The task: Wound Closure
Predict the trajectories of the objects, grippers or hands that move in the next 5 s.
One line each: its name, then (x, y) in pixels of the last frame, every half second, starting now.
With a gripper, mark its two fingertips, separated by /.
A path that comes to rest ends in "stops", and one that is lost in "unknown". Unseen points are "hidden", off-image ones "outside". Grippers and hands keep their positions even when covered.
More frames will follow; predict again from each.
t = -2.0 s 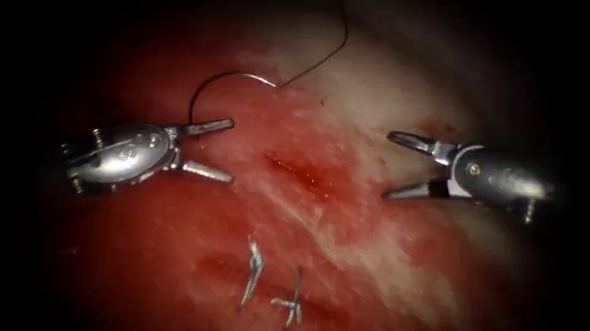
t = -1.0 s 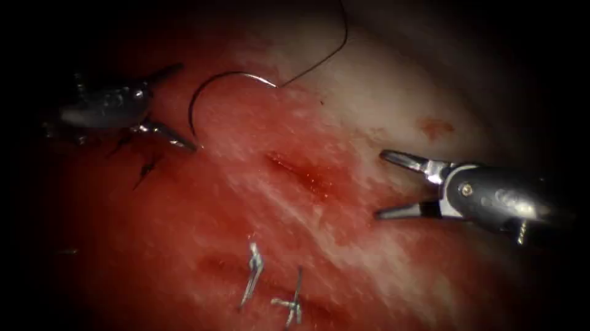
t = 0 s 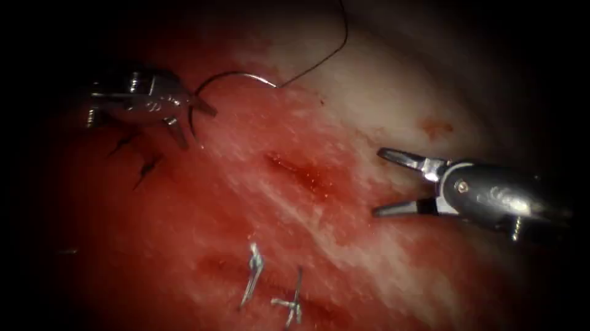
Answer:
curved suture needle: (221, 92) (220, 92) (227, 92) (235, 91) (246, 103) (258, 124) (265, 127) (270, 133) (271, 138) (286, 153) (319, 156)
suture thread: (330, 48) (318, 40) (308, 32) (297, 24) (299, 25) (308, 34) (316, 34) (321, 35) (321, 37) (327, 44) (363, 49)
left gripper: (216, 113)/(185, 148) (212, 121)/(192, 140) (227, 129)/(213, 144) (246, 138)/(237, 151) (257, 159)/(251, 171) (263, 188)/(256, 201) (271, 190)/(265, 203) (276, 194)/(269, 208) (278, 198)/(271, 212) (270, 147)/(231, 229) (272, 94)/(245, 213)
right gripper: (378, 152)/(372, 212) (377, 154)/(372, 214) (375, 142)/(368, 200) (373, 127)/(365, 182) (354, 109)/(347, 160) (325, 90)/(320, 134) (297, 89)/(291, 128) (274, 89)/(267, 121) (265, 94)/(263, 111) (275, 107)/(273, 118) (310, 106)/(308, 117)

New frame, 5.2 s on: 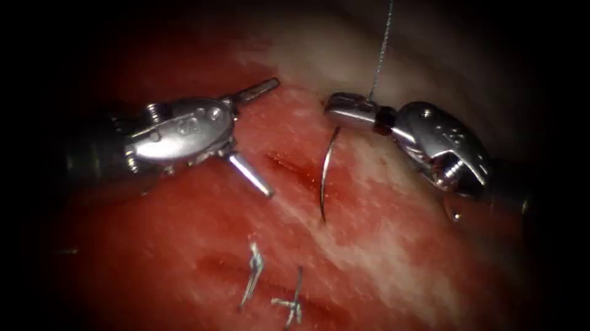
curved suture needle: (334, 154) (330, 142) (327, 138) (322, 138) (318, 138) (311, 136) (307, 136) (307, 142) (312, 145) (337, 141) (352, 132)
suture thread: (383, 49) (391, 46) (395, 45) (396, 44) (397, 44) (370, 39) (355, 37) (356, 41) (362, 44) (382, 42) (392, 36)
left gripper: (277, 82)/(272, 195) (292, 96)/(302, 163) (305, 111)/(317, 151) (317, 127)/(323, 150) (329, 143)/(328, 150) (322, 144)/(321, 150) (318, 148)/(317, 152) (317, 153)/(316, 159) (311, 149)/(310, 165) (284, 105)/(283, 173) (272, 101)/(271, 184)
right gripper: (328, 99)/(325, 111) (331, 88)/(325, 103) (330, 83)/(323, 100) (326, 82)/(320, 99) (323, 81)/(316, 97) (320, 70)/(305, 114) (315, 66)/(297, 121) (306, 73)/(294, 114) (305, 79)/(297, 107) (329, 82)/(322, 102) (343, 80)/(336, 95)

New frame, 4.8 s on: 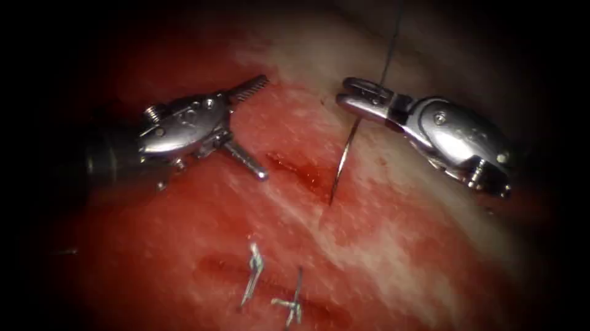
curved suture needle: (352, 139) (352, 121) (352, 104) (348, 97) (339, 96) (331, 98) (326, 103) (320, 108) (307, 126) (290, 154) (286, 168)
suture thread: (394, 40) (389, 29) (384, 17) (378, 13) (367, 14) (357, 19) (349, 28) (341, 34) (319, 49) (287, 70) (284, 80)
left gripper: (267, 79)/(266, 177) (278, 135)/(277, 195) (290, 191)/(287, 213) (292, 213)/(289, 220) (286, 215)/(283, 224) (283, 220)/(279, 232) (282, 223)/(279, 236) stops
right gripper: (344, 83)/(337, 98) (342, 75)/(335, 90) (340, 67)/(333, 82) (334, 65)/(327, 81) (327, 65)/(319, 80) (320, 65)/(313, 80) (317, 69)/(309, 84) (312, 71)/(305, 86) (301, 85)/(295, 99) (288, 106)/(282, 121) (283, 120)/(278, 135)

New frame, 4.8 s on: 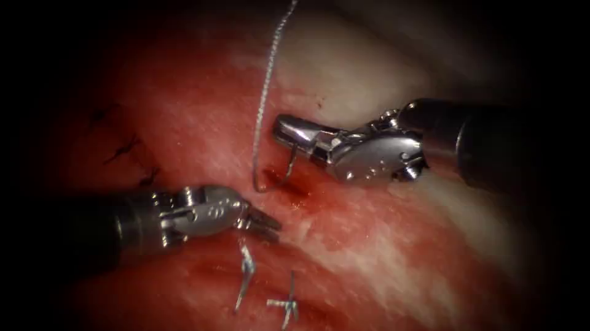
curved suture needle: (280, 170) (295, 165) (319, 122) (319, 106) (310, 116) (302, 127) (296, 135) (291, 142) (287, 158) (284, 176) (284, 178)
suture thread: (268, 83) (308, 75) (353, 41) (345, 17) (335, 28) (326, 38) (317, 43) (309, 45) (304, 49) (300, 54) (312, 58)
left gripper: (280, 226)/(277, 241) (280, 225)/(277, 240) (285, 219)/(282, 232) (283, 219)/(280, 232) (281, 219)/(278, 232) (279, 220)/(276, 232) (278, 220)/(274, 233) (277, 221)/(274, 233) (274, 220)/(271, 233) (272, 220)/(268, 233) (270, 219)/(266, 233)
right gripper: (279, 119)/(274, 134) (289, 121)/(283, 136) (305, 93)/(297, 108) (304, 77)/(296, 92) (298, 80)/(291, 93) (293, 82)/(286, 95) (287, 86)/(280, 98) (281, 90)/(274, 103) (275, 109)/(269, 120) (268, 131)/(265, 140) (272, 135)/(272, 153)

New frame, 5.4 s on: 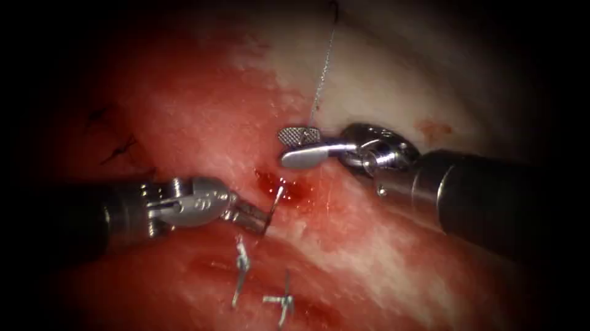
curved suture needle: (286, 177) (294, 163) (297, 161) (298, 161) (296, 169) (293, 177) (291, 182) (288, 186) (292, 165) (298, 138) (304, 110)
suture thread: (326, 61) (326, 52) (329, 50) (330, 50) (321, 59) (312, 67) (305, 76) (301, 85) (313, 84) (329, 80) (346, 76)
left gripper: (269, 218)/(265, 233) (279, 197)/(264, 229) (288, 188)/(273, 221) (295, 182)/(282, 215) (298, 193)/(289, 218) (302, 203)/(296, 220) (300, 210)/(294, 225) (293, 214)/(286, 230) (298, 197)/(293, 213) (306, 175)/(303, 192) (313, 153)/(313, 170)
right gripper: (277, 135)/(281, 162) (331, 108)/(337, 138) (330, 121)/(336, 152) (329, 133)/(335, 164) (329, 135)/(334, 166) (329, 138)/(334, 168) (329, 142)/(333, 171) (328, 146)/(333, 176) (338, 147)/(342, 173) (350, 146)/(354, 167) (361, 145)/(366, 162)

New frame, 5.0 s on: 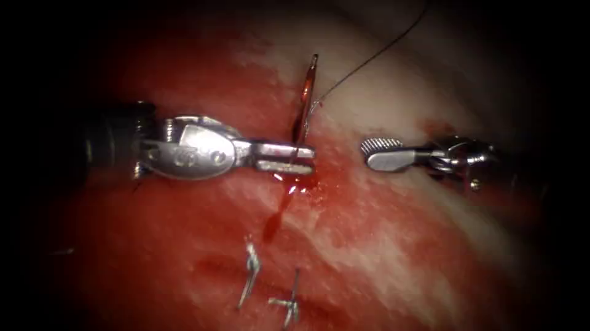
curved suture needle: (304, 110) (312, 128) (318, 143) (319, 147) (319, 150) (317, 161) (315, 170) (317, 165) (321, 155) (320, 146) (317, 137)
left gripper: (313, 153)/(313, 170) (327, 174)/(326, 190) (338, 191)/(337, 206) (338, 194)/(337, 209) (337, 197)/(336, 212) (305, 180)/(288, 237) (282, 168)/(270, 207) (283, 168)/(281, 176) (285, 169)/(283, 177) (289, 170)/(285, 177) (292, 171)/(289, 177)
right gripper: (361, 145)/(366, 162) (339, 143)/(341, 158) (319, 141)/(320, 154) (311, 141)/(310, 149) (302, 140)/(301, 144) (299, 134)/(297, 143) (300, 128)/(297, 141) (305, 116)/(301, 131) (314, 101)/(308, 115) (312, 95)/(307, 110) (309, 91)/(303, 108)

